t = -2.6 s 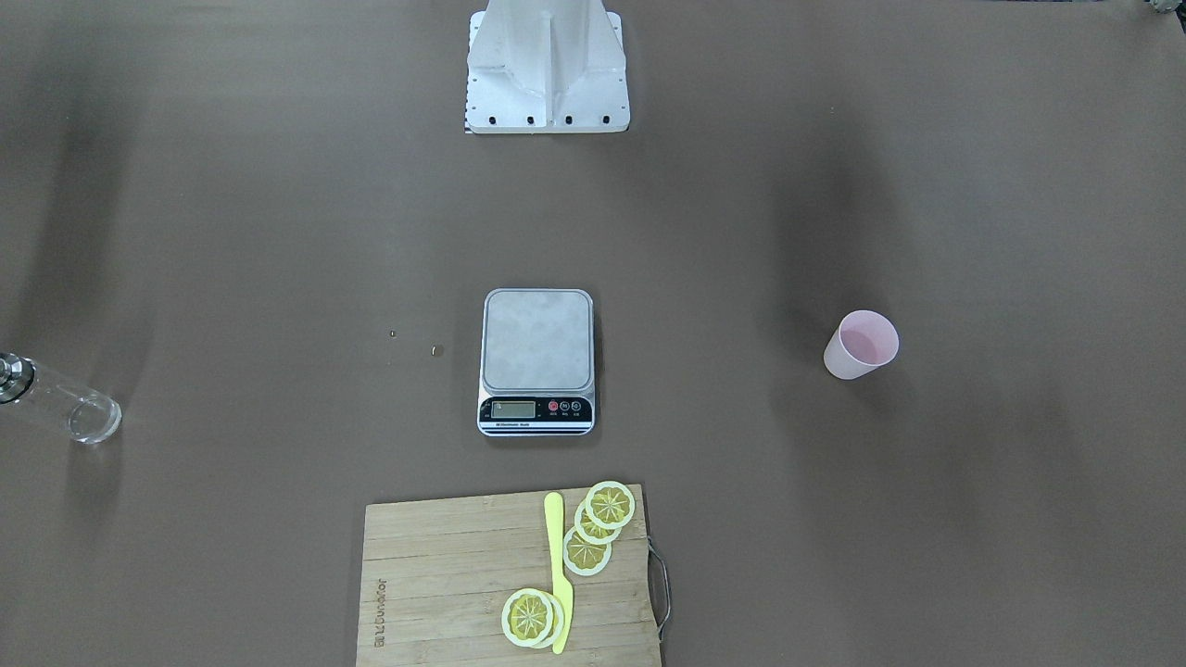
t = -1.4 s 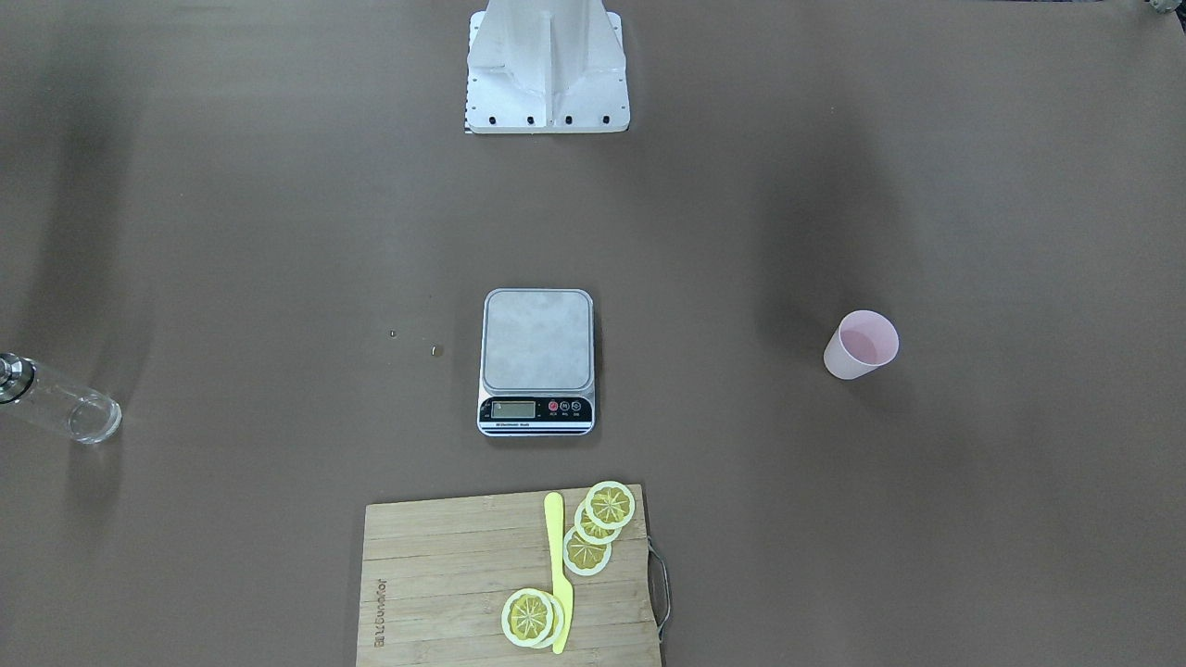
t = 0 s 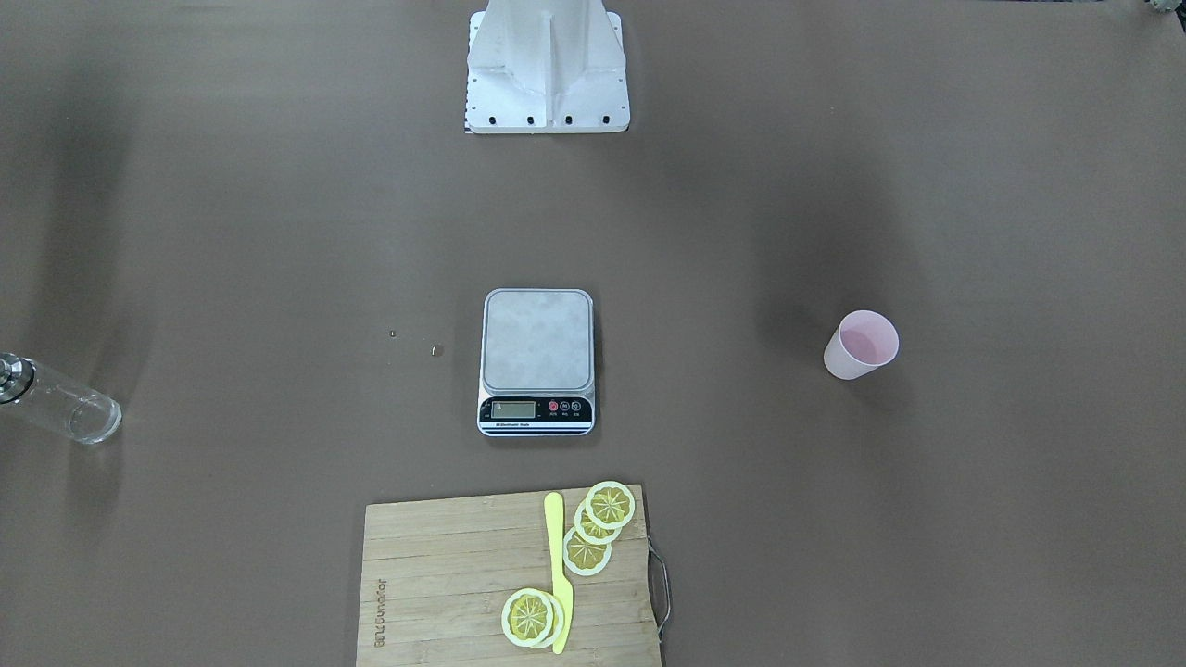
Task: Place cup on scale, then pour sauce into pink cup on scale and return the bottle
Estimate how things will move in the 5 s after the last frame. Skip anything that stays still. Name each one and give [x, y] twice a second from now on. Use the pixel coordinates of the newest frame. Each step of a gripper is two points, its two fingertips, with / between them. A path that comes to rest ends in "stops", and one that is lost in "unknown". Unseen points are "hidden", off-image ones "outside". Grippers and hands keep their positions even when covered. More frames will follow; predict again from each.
pink cup: [860, 345] [860, 345] [860, 345] [860, 345] [859, 345] [858, 345] [850, 344] [813, 342] [776, 339] [688, 326] [600, 312]
robot's left gripper: outside outside/[1110, 289] [1016, 323]/[949, 311] [941, 357]/[883, 346] [925, 364]/[872, 352] [904, 358]/[868, 348] [885, 351]/[875, 348] [870, 342]/[868, 342] [815, 341]/[814, 341] [692, 314]/[691, 313] [608, 296]/[607, 296]

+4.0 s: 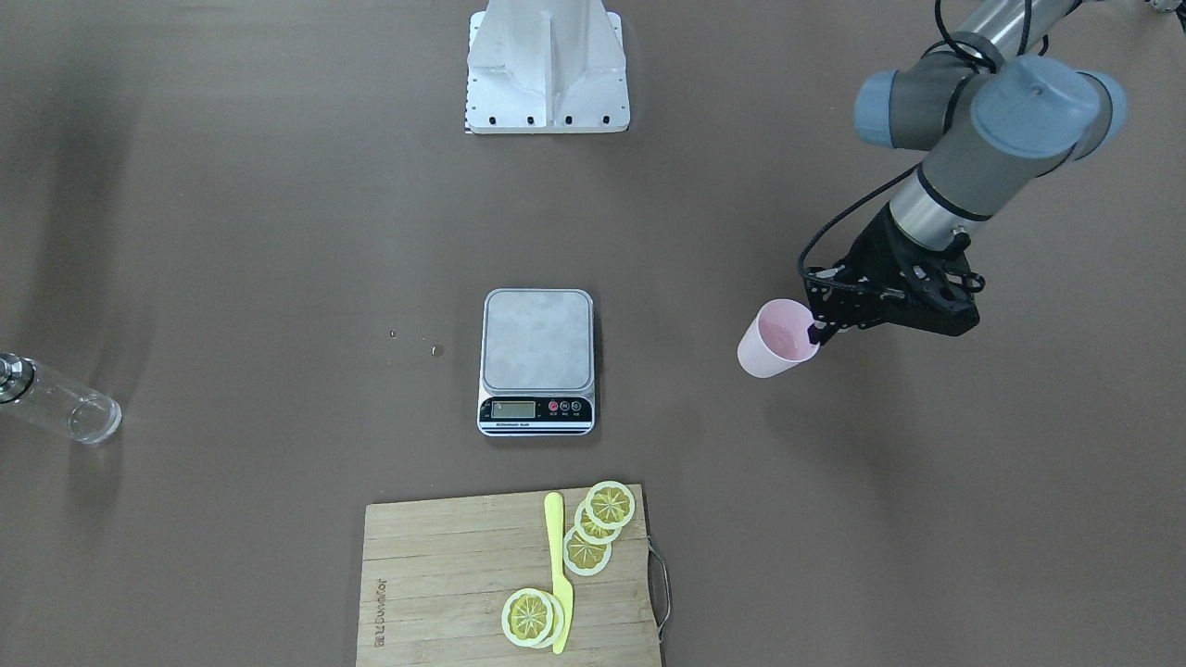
pink cup: [776, 339] [688, 326] [600, 312] [554, 310] [546, 317] [541, 322] [539, 324] stops
robot's left gripper: [815, 341]/[814, 341] [693, 314]/[691, 314] [608, 296]/[607, 296] [576, 309]/[575, 309] [573, 311]/[571, 311] [570, 317]/[569, 317] [563, 315]/[562, 315] [564, 315]/[551, 314] [585, 307]/[525, 303] [674, 301]/[599, 291] [886, 324]/[806, 306]

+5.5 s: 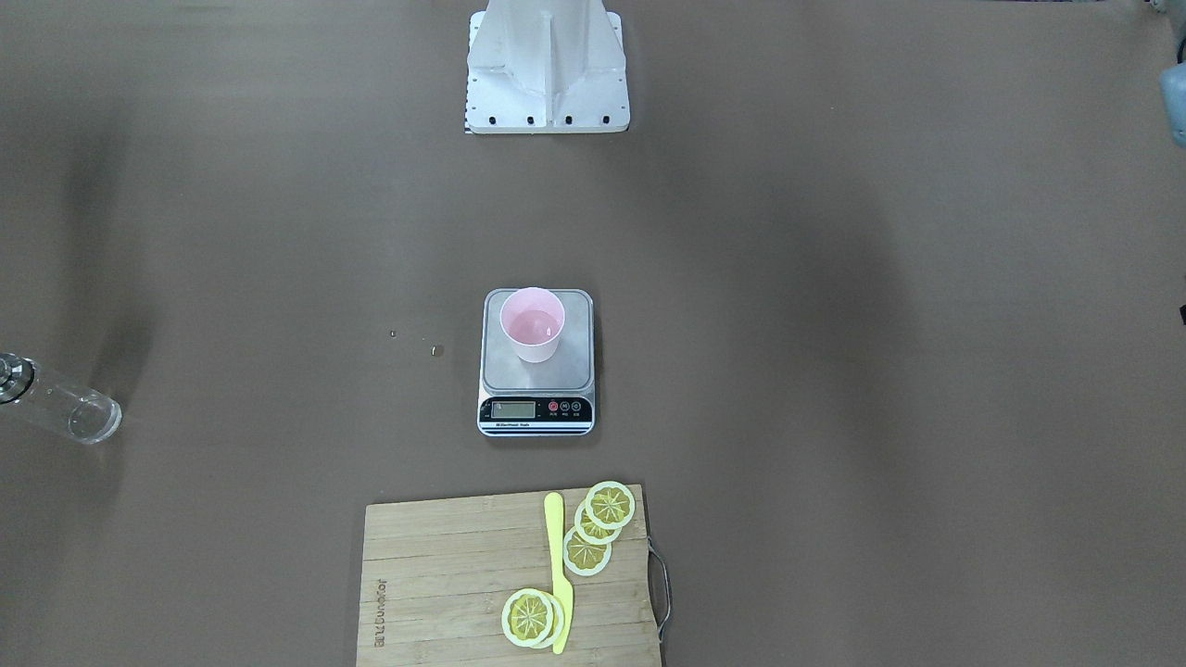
robot's left gripper: outside/[1137, 322] outside outside/[1184, 286] stops
robot's right gripper: outside outside [52, 274]/outside [90, 323]/[11, 324] [101, 367]/[26, 370] [109, 386]/[34, 389] [113, 392]/[37, 395] [117, 399]/[41, 403] stops

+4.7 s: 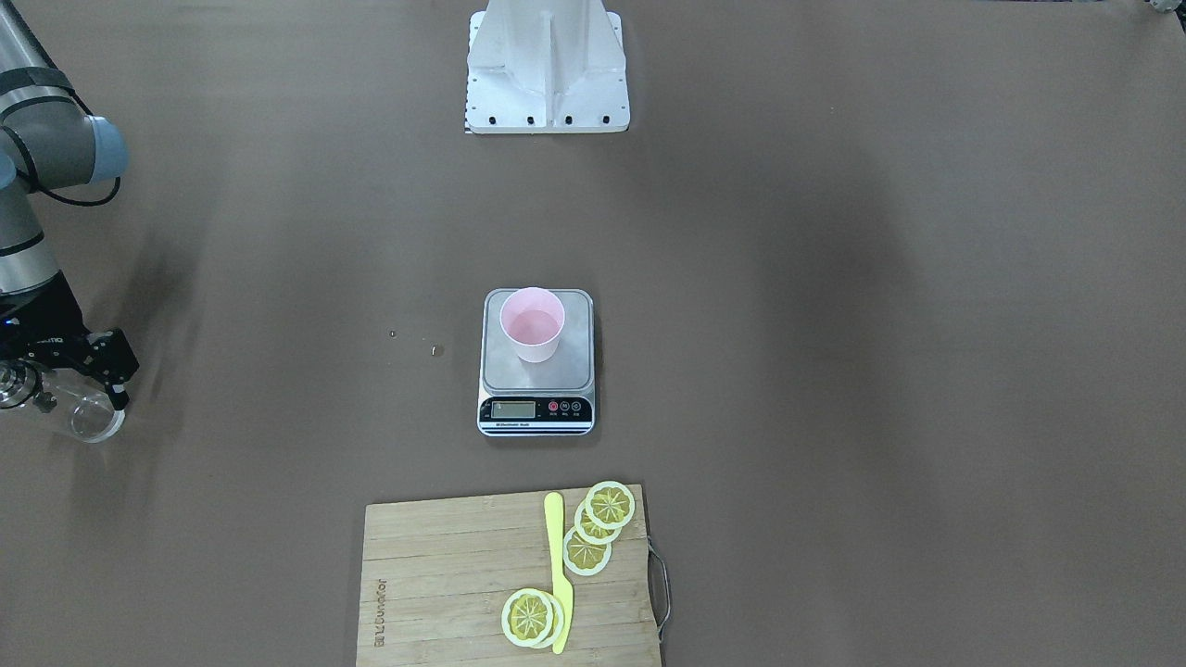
robot's right gripper: [120, 406]/[48, 409] [114, 405]/[43, 409] [109, 403]/[35, 406] [113, 395]/[38, 398] [101, 383]/[25, 385] [107, 384]/[30, 386] [110, 400]/[32, 402] [109, 406]/[33, 409] [98, 413]/[44, 415] stops

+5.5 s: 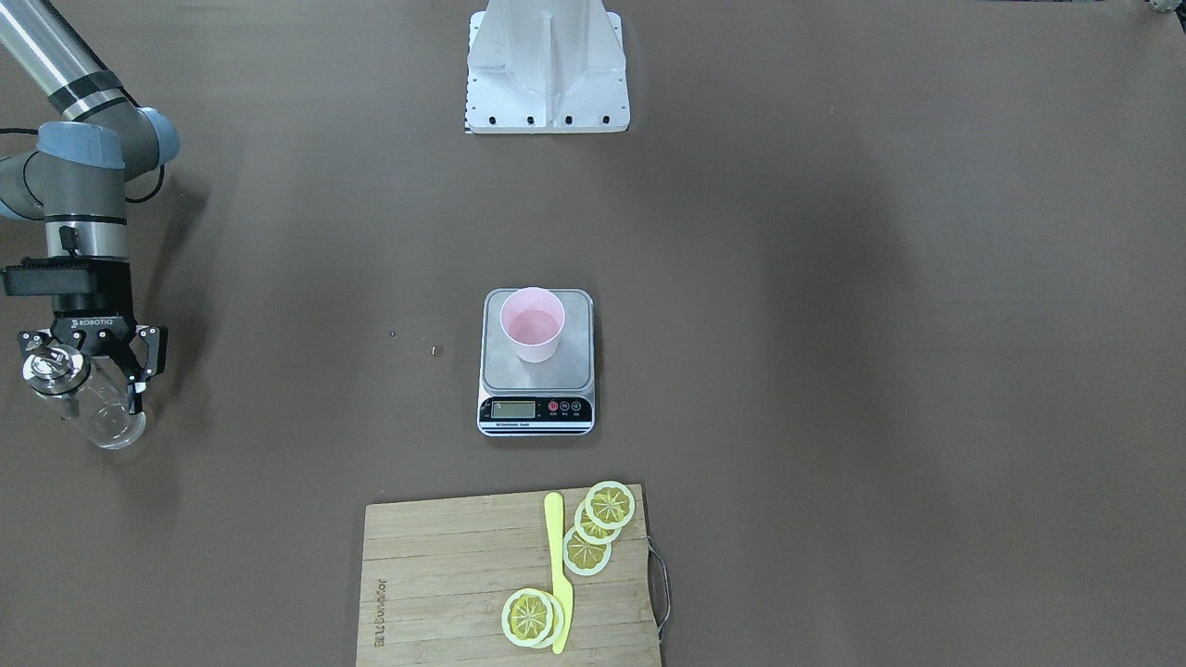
clear glass bottle with metal spout: [87, 395] [132, 376] [177, 358] [225, 343] [272, 328] [290, 321] [305, 315] [307, 306] [309, 296] [326, 289] [343, 282]
robot's right gripper: [126, 415]/[67, 419] [164, 403]/[103, 406] [212, 378]/[151, 378] [258, 357]/[197, 355] [297, 349]/[238, 342] [309, 346]/[253, 335] [319, 335]/[267, 319] [303, 326]/[254, 305] [299, 311]/[254, 288] [309, 297]/[268, 273] [322, 285]/[286, 259]

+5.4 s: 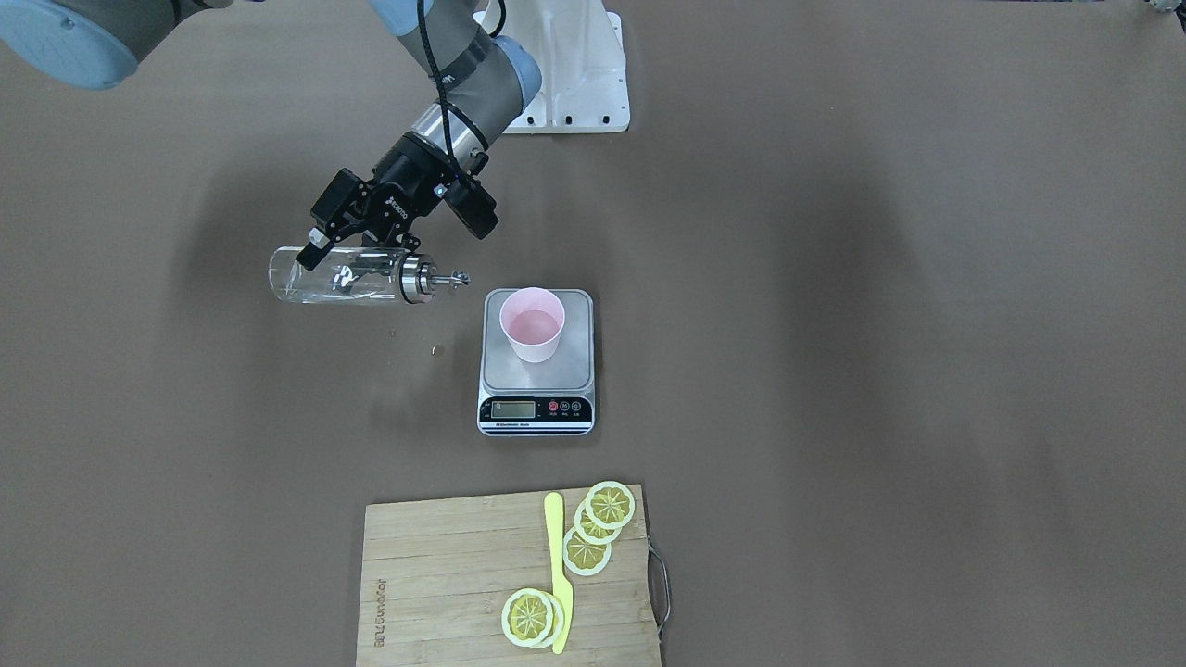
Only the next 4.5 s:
clear glass bottle with metal spout: [356, 276] [367, 273] [378, 270] [387, 273] [393, 280] [398, 287] [396, 290] [395, 289] stops
robot's right gripper: [338, 287]/[306, 264] [349, 280]/[323, 262] [360, 273]/[337, 258] [363, 278]/[341, 263] [366, 284]/[346, 270] [374, 292]/[356, 278] [372, 298]/[355, 285] [367, 289]/[351, 274] [369, 284]/[355, 268] [371, 277]/[359, 260]

